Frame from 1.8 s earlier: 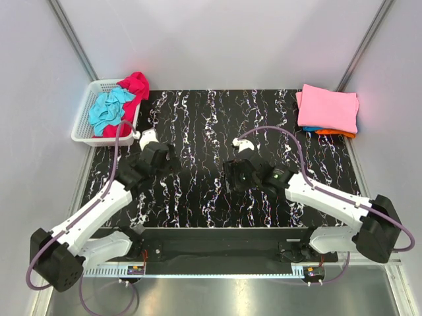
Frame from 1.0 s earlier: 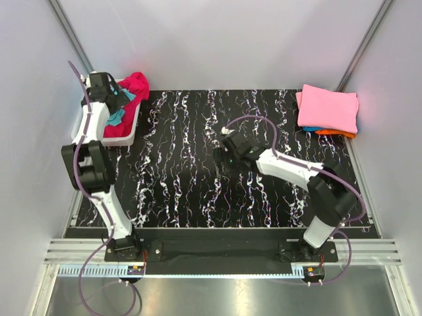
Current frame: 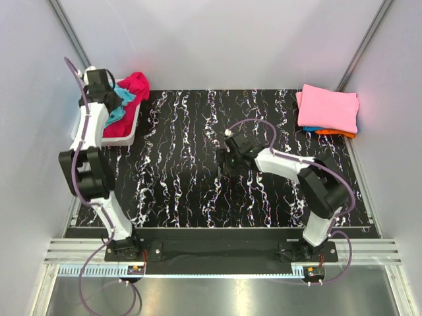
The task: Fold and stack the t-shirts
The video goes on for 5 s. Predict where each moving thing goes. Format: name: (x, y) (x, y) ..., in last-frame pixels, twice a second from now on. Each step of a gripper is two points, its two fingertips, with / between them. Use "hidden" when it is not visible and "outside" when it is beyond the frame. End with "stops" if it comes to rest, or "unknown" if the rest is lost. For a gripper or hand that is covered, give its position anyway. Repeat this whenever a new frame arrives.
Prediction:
turquoise t-shirt: (111, 108) (174, 136) (237, 164) stops
robot's left gripper: (117, 104)/(117, 104) (216, 97)/(216, 97) (216, 143)/(237, 153) (202, 149)/(226, 151) (188, 155)/(211, 155) (181, 157)/(204, 156) (177, 158)/(200, 156) (175, 159)/(198, 157) (173, 158)/(197, 156) (182, 145)/(203, 140) (212, 121)/(226, 116)
robot's right gripper: (217, 175)/(233, 174) (252, 148)/(271, 152) (276, 154)/(296, 160) (275, 177)/(293, 186) (281, 189)/(295, 202) (284, 192)/(292, 204) (288, 190)/(294, 198) (290, 188)/(297, 197) (291, 191)/(291, 191) (303, 176)/(303, 176) (298, 184)/(298, 184)

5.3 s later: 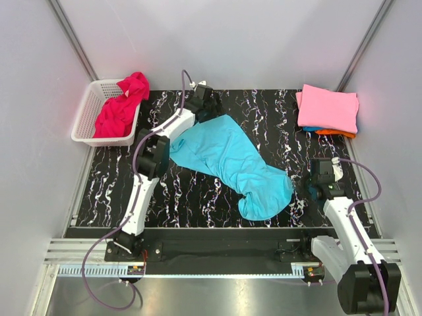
turquoise t-shirt: (235, 166) (234, 166) (228, 179) (226, 186) (226, 185) (224, 186) (222, 187) (222, 187) (223, 185) (226, 177) (242, 147)
robot's left gripper: (210, 117)/(224, 111) (197, 133)/(211, 128) (172, 170)/(186, 163) (157, 182)/(172, 173) (167, 172)/(182, 163) (169, 155)/(183, 147) (164, 157)/(174, 151) (166, 154)/(174, 149) (169, 151)/(169, 151) (160, 141)/(160, 141) (137, 119)/(137, 119)
robot's right gripper: (294, 186)/(294, 186) (295, 176)/(295, 176) (297, 166)/(297, 166) (300, 149)/(300, 149) (295, 152)/(295, 152) (290, 164)/(290, 164) (289, 164)/(289, 164) (289, 163)/(289, 163) (289, 164)/(289, 164) (303, 144)/(303, 144) (336, 111)/(336, 111)

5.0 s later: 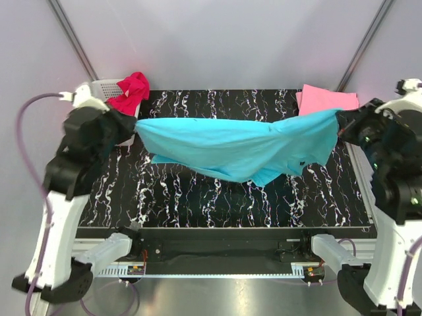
turquoise t-shirt: (243, 145) (256, 168) (252, 144) (249, 121) (241, 146) (233, 173) (231, 188) (230, 187) (229, 187) (227, 181) (224, 170)
robot's left gripper: (134, 118)/(134, 118) (107, 137)/(107, 137) (143, 100)/(143, 100) (151, 87)/(151, 87) (115, 117)/(115, 117) (122, 90)/(122, 90) (167, 123)/(167, 123) (176, 125)/(176, 125) (171, 120)/(171, 120) (161, 121)/(161, 121) (153, 120)/(153, 120)
robot's right gripper: (338, 111)/(338, 111) (375, 129)/(375, 129) (320, 90)/(320, 90) (317, 79)/(317, 79) (363, 109)/(363, 109) (360, 83)/(360, 83) (292, 110)/(292, 110) (274, 120)/(274, 120) (278, 118)/(278, 118) (276, 107)/(276, 107) (271, 96)/(271, 96)

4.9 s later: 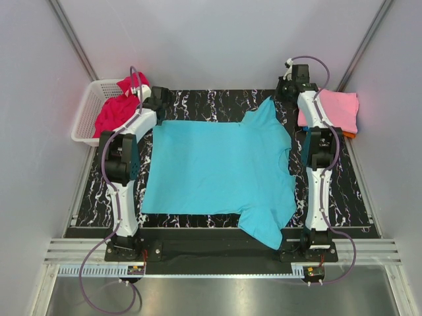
turquoise t-shirt: (224, 170) (223, 171) (223, 172) (222, 174) (222, 178) (222, 180) stops
robot's left gripper: (154, 120)/(154, 120) (153, 120)/(153, 120) (151, 128)/(151, 128) (149, 127)/(149, 127) (152, 127)/(152, 127) (150, 131)/(150, 131) (147, 142)/(150, 139) (145, 153)/(154, 146) (153, 148)/(161, 141) (152, 145)/(160, 139) (151, 140)/(158, 135)
robot's right gripper: (272, 98)/(272, 98) (269, 110)/(269, 110) (271, 113)/(271, 113) (278, 126)/(278, 126) (284, 131)/(284, 131) (285, 144)/(285, 144) (285, 154)/(287, 154) (285, 160)/(291, 163) (281, 160)/(285, 162) stops

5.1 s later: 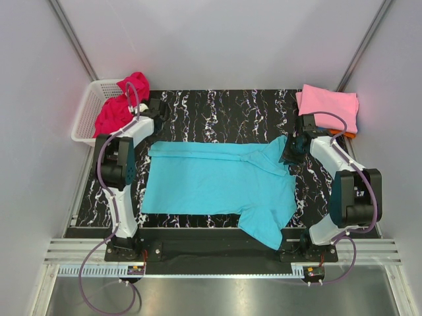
robot's left gripper: (152, 143)/(159, 138) (155, 142)/(155, 142) (150, 144)/(157, 140) (153, 142)/(155, 141) (153, 142)/(154, 142) (153, 142)/(153, 142) (149, 137)/(149, 137) (142, 150)/(156, 142) (149, 155)/(163, 147) (152, 159)/(167, 151) (152, 158)/(167, 151)
robot's right gripper: (279, 161)/(283, 163) (279, 160)/(283, 162) (280, 160)/(283, 162) (279, 162)/(283, 163) (279, 162)/(283, 163) (279, 162)/(282, 163) (281, 158)/(283, 159) (281, 158)/(284, 160) (280, 166)/(283, 167) (282, 173)/(287, 175) (282, 173)/(283, 173)

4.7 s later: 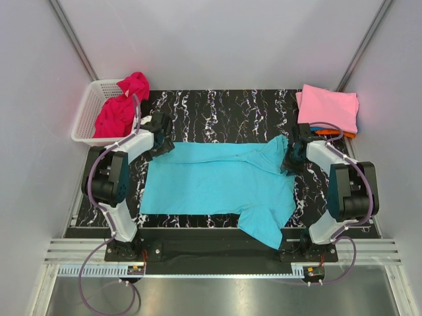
turquoise t-shirt: (222, 183) (223, 183) (224, 183) (227, 183) (228, 184) (229, 180) (229, 169) (226, 161) stops
robot's left gripper: (153, 159)/(167, 151) (152, 158)/(167, 151) (153, 158)/(168, 151) (154, 158)/(169, 151) (157, 150)/(172, 142) (164, 148)/(178, 141) (164, 137)/(178, 128) (157, 133)/(170, 123) (157, 136)/(172, 127) (164, 153)/(182, 144) (162, 155)/(180, 146)
robot's right gripper: (281, 172)/(287, 174) (283, 172)/(283, 172) (286, 166)/(286, 166) (289, 165)/(290, 166) (290, 161)/(296, 163) (280, 156)/(284, 158) (273, 137)/(278, 138) (280, 135)/(285, 136) (262, 121)/(267, 122) (252, 125)/(258, 125) (248, 132)/(254, 133)

